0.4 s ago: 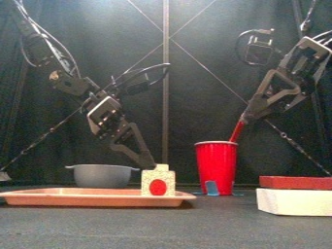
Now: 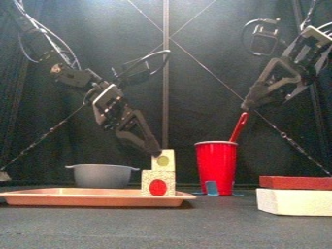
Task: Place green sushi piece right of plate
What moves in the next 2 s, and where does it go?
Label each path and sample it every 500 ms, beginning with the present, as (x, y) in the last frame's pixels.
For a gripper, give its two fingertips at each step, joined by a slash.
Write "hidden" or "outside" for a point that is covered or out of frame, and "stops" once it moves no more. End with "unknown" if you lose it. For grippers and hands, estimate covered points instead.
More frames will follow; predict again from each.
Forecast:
sushi piece with green dot: (163, 161) (201, 146) (226, 162) (226, 174) (221, 184)
robot's left gripper: (158, 147)/(158, 143) (190, 132)/(193, 128) (213, 146)/(219, 143) (213, 156)/(219, 154) (209, 165)/(217, 164)
robot's right gripper: (254, 86)/(245, 103) (271, 69)/(259, 86) (277, 79)/(265, 96) stops

